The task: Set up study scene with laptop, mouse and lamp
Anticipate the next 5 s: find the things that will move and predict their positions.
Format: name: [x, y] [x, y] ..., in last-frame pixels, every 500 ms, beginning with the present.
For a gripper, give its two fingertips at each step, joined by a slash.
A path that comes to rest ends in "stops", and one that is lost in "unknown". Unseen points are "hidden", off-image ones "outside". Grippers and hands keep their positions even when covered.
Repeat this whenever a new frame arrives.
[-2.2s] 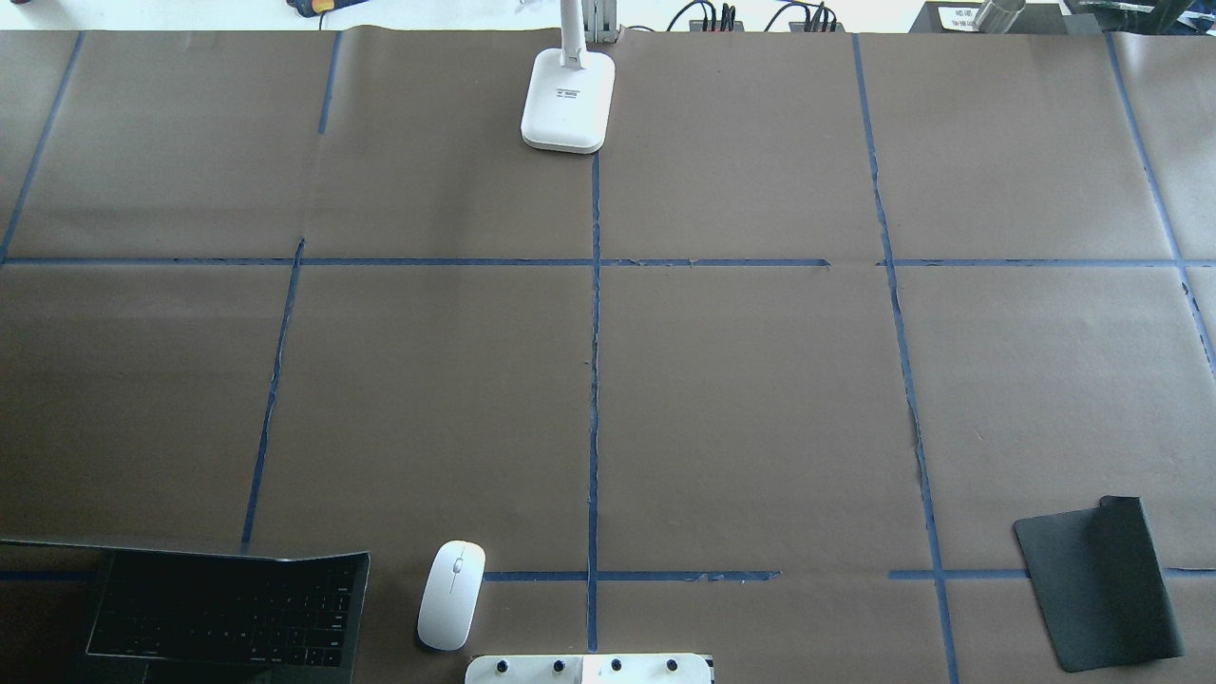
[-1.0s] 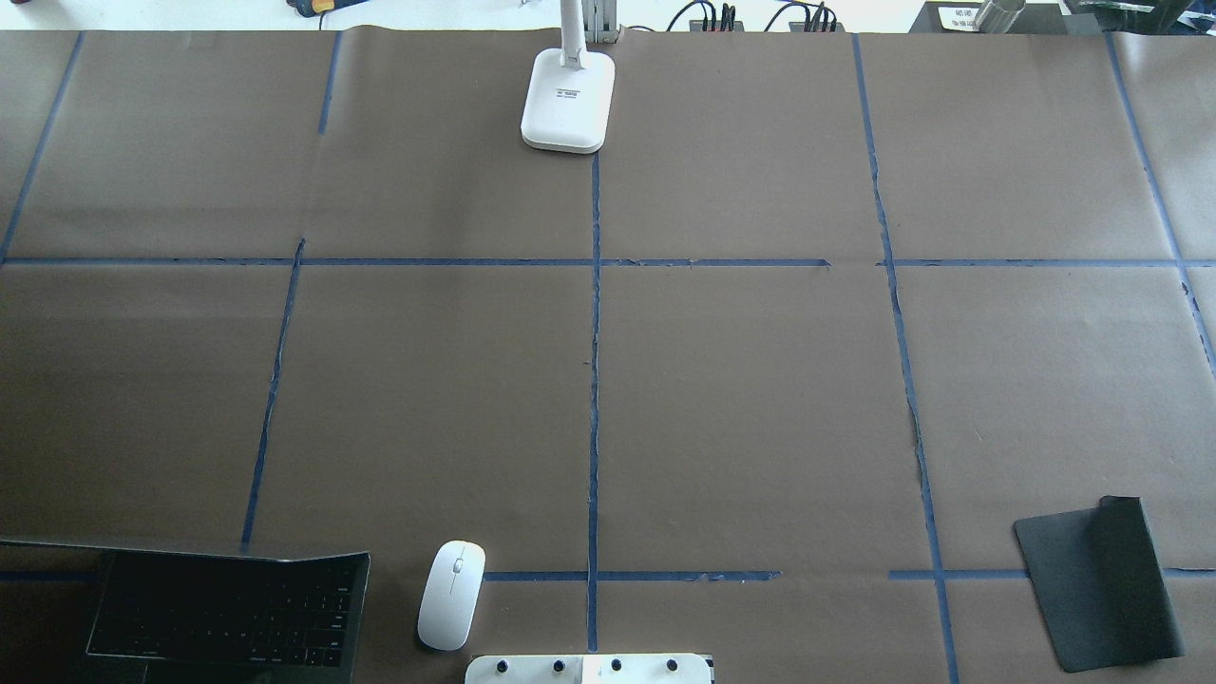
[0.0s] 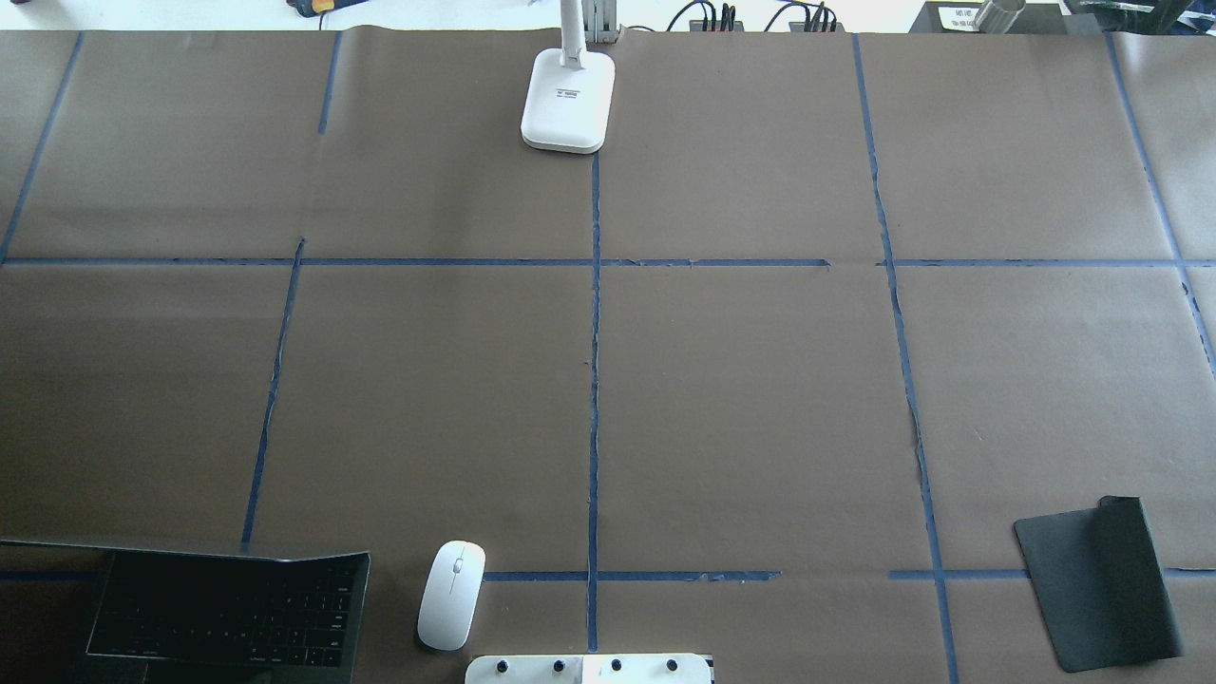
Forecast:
robot's left gripper: outside outside outside outside outside outside outside/[0, 398] [21, 528]/[88, 430] [50, 556]/[107, 456] [62, 578]/[111, 477] [87, 615]/[133, 515]

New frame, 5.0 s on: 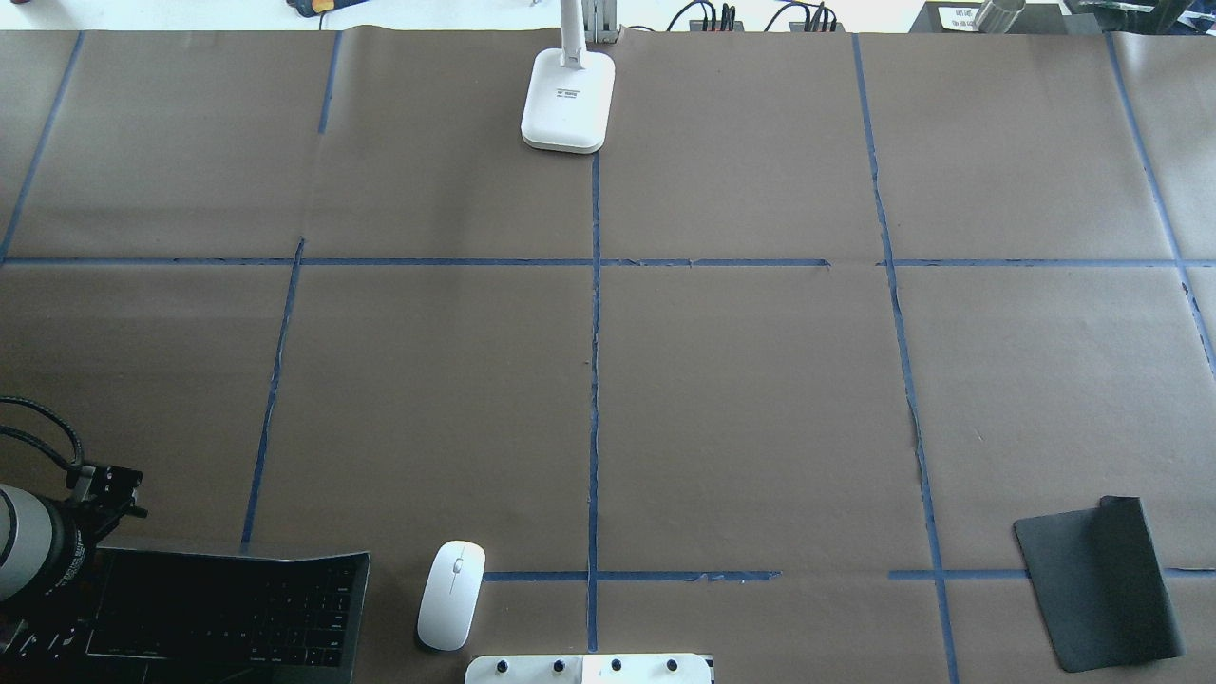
gray laptop: [217, 623] [217, 623] [215, 620] [198, 601] [183, 522] [238, 408] [331, 305] [450, 250] [530, 266] [564, 273] [578, 274]
robot's left gripper: [87, 615]/[132, 516] [90, 585]/[117, 521] [110, 547]/[112, 542] [71, 508]/[73, 503] [38, 416]/[39, 411] [150, 269]/[151, 265] [268, 185]/[268, 181] [396, 133]/[396, 129] [490, 150]/[489, 147] [551, 164]/[551, 161] [555, 167]/[554, 163]

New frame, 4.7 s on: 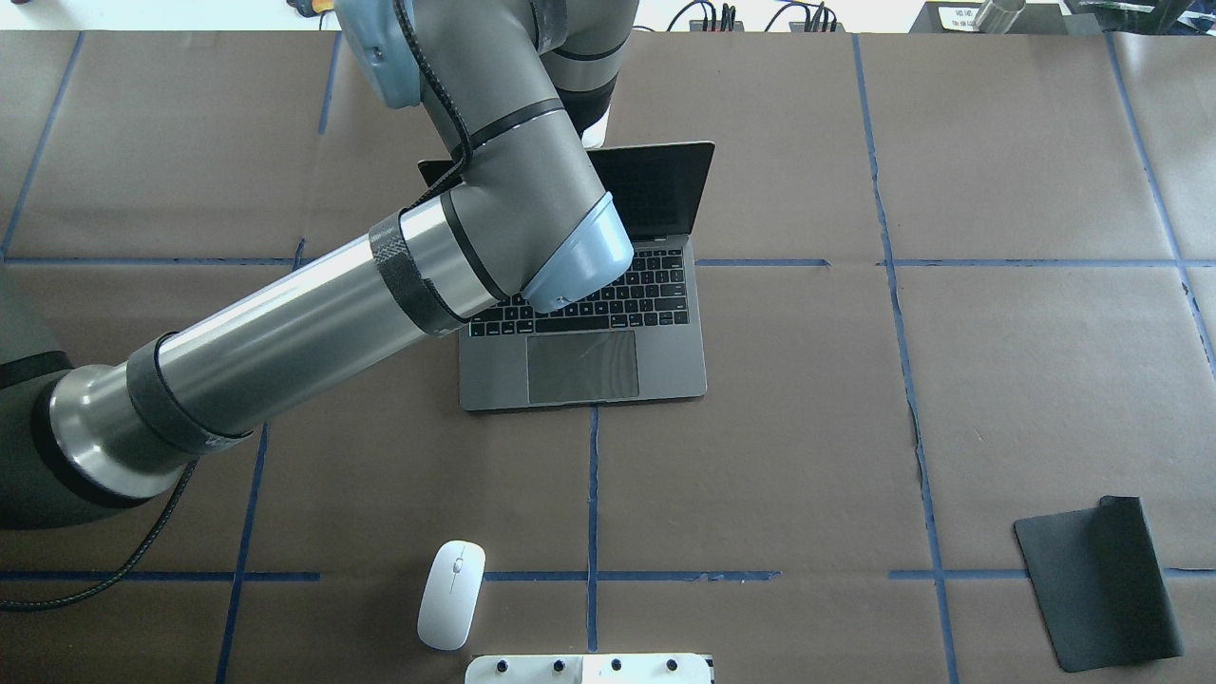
robot's left gripper: [554, 165]/[554, 162] [556, 172]/[555, 159] [554, 193]/[552, 124] [481, 219]/[505, 143] [390, 263]/[443, 187] [385, 326]/[455, 264] [370, 357]/[445, 301] [354, 392]/[435, 343] [349, 424]/[432, 382] [353, 431]/[437, 389] [359, 431]/[442, 390]
robot's right gripper: outside outside outside outside outside outside outside [1123, 344]/[1200, 357] [1051, 433]/[1128, 442] [1083, 484]/[1160, 493] [1091, 531]/[1163, 534]

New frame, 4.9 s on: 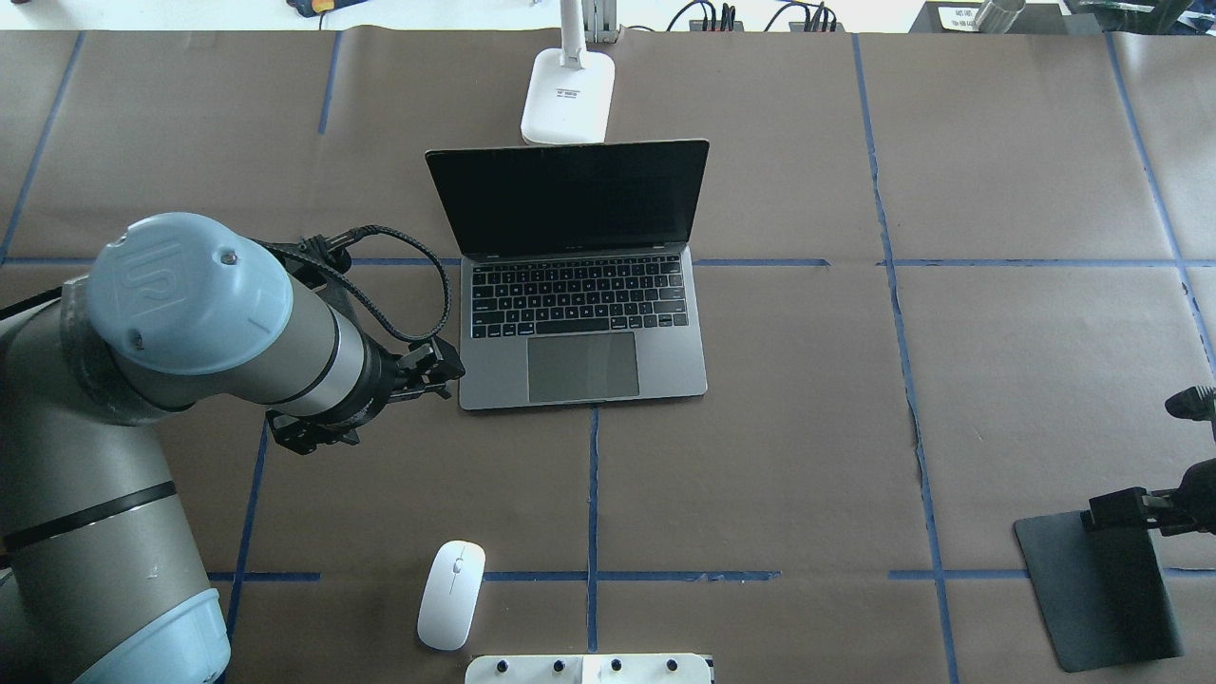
dark mouse pad: [1100, 585] [1100, 585] [1100, 585] [1101, 583] [1102, 581] [1040, 528] [975, 473] [876, 421] [794, 374] [771, 344] [776, 338]
robot's left gripper: [358, 431]/[441, 390] [360, 428]/[443, 387] [362, 421]/[445, 379] [361, 419]/[444, 377] [359, 408]/[441, 366] [356, 405]/[438, 363] stops
robot's right gripper: [1091, 519]/[1164, 523] [1103, 559]/[1175, 558] [1121, 573]/[1194, 572] [1127, 579]/[1181, 578] [1148, 574]/[1150, 574] [1103, 533]/[1105, 533] [1012, 466]/[1013, 466] [922, 421]/[923, 420] [823, 362]/[824, 362] [811, 338]/[812, 338] [818, 333]/[821, 333]

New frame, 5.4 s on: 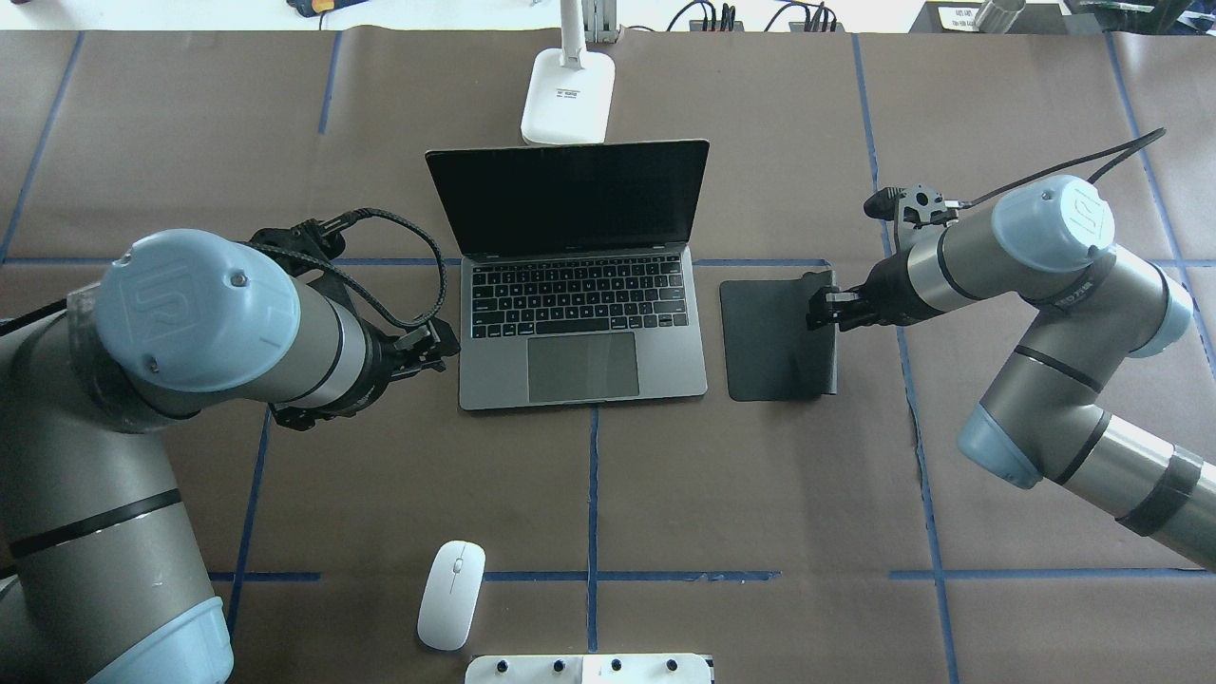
white computer mouse: [450, 595] [450, 595] [450, 595] [450, 595] [450, 595] [450, 595] [451, 595] [452, 595] [453, 595] [456, 593] [466, 555]
robot's left gripper: [355, 405]/[437, 364] [378, 480]/[463, 449] [370, 539]/[453, 526] [378, 600]/[460, 594] [403, 613]/[483, 609] [417, 611]/[495, 607] [415, 605]/[493, 601] [413, 594]/[490, 589] [414, 590]/[490, 584] [435, 584]/[485, 580] [441, 553]/[493, 548]
robot's right gripper: [814, 322]/[841, 323] [843, 273]/[903, 282] [892, 235]/[958, 246] [957, 216]/[1032, 218] [978, 208]/[1054, 208] stops

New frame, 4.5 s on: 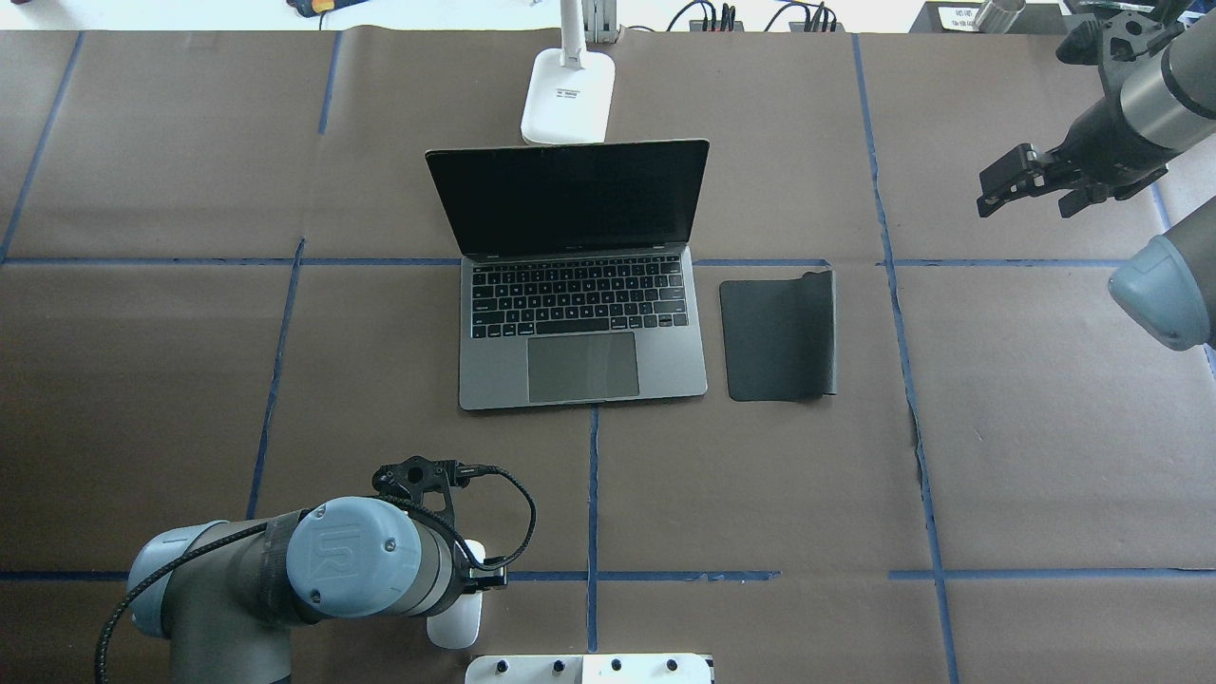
white computer mouse: [456, 593] [467, 551] [527, 471] [633, 395] [724, 334] [764, 316] [768, 319] [764, 325] stops
robot's left gripper: [435, 583]/[486, 579] [445, 545]/[496, 540] [503, 461]/[556, 456] [615, 382]/[667, 375] [705, 320]/[756, 311] [743, 303]/[792, 295] [743, 310]/[790, 302] [740, 320]/[792, 311] [734, 321]/[804, 307] [709, 323]/[781, 307] [592, 354]/[668, 337]
robot's right gripper: [983, 210]/[1060, 210] [985, 208]/[1061, 208] [1010, 211]/[1087, 209] [1123, 234]/[1202, 224] outside outside outside outside outside outside outside

